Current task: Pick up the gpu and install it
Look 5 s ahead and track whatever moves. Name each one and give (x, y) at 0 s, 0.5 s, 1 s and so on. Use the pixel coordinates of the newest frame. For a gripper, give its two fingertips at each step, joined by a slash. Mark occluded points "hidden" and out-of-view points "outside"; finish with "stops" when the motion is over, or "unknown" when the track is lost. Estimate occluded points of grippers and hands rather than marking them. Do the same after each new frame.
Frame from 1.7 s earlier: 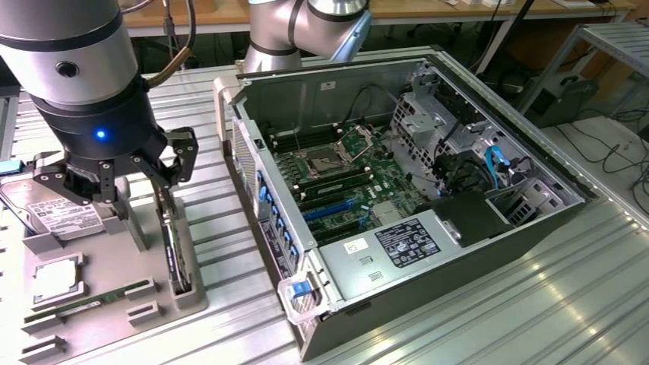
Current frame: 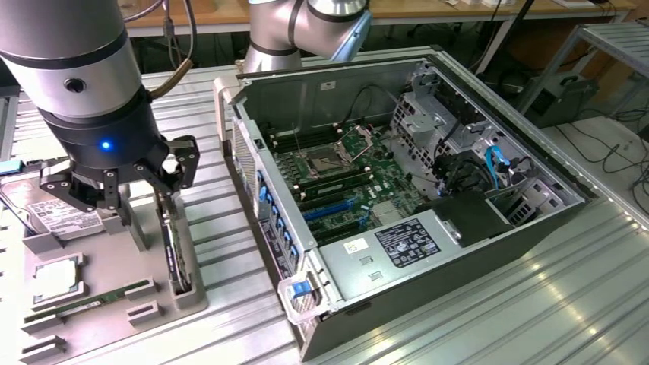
gripper: (171, 209)/(130, 220) (171, 211)/(131, 221) (172, 212)/(132, 223) (172, 213)/(132, 224) (173, 215)/(133, 226) (173, 216)/(134, 227) (174, 218)/(135, 229) (174, 220)/(135, 230) (175, 221)/(136, 232) (177, 224)/(139, 235) (178, 227)/(140, 237)

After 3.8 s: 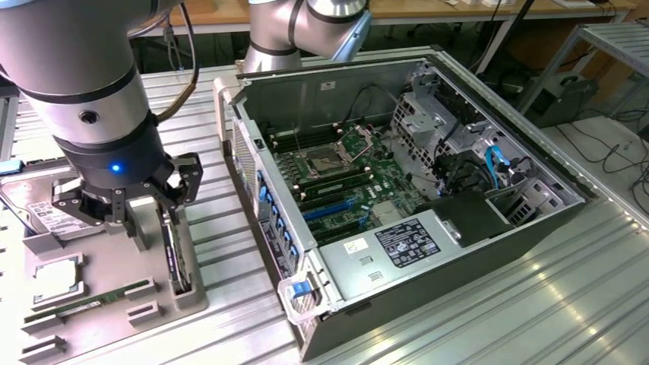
gripper: (174, 221)/(136, 231) (176, 223)/(138, 234) (178, 226)/(139, 237) (179, 228)/(140, 240) (183, 228)/(139, 241) (187, 230)/(144, 243) (188, 233)/(146, 245) (190, 236)/(148, 249) (190, 237)/(149, 249) (191, 241)/(151, 253) (192, 245)/(153, 257)

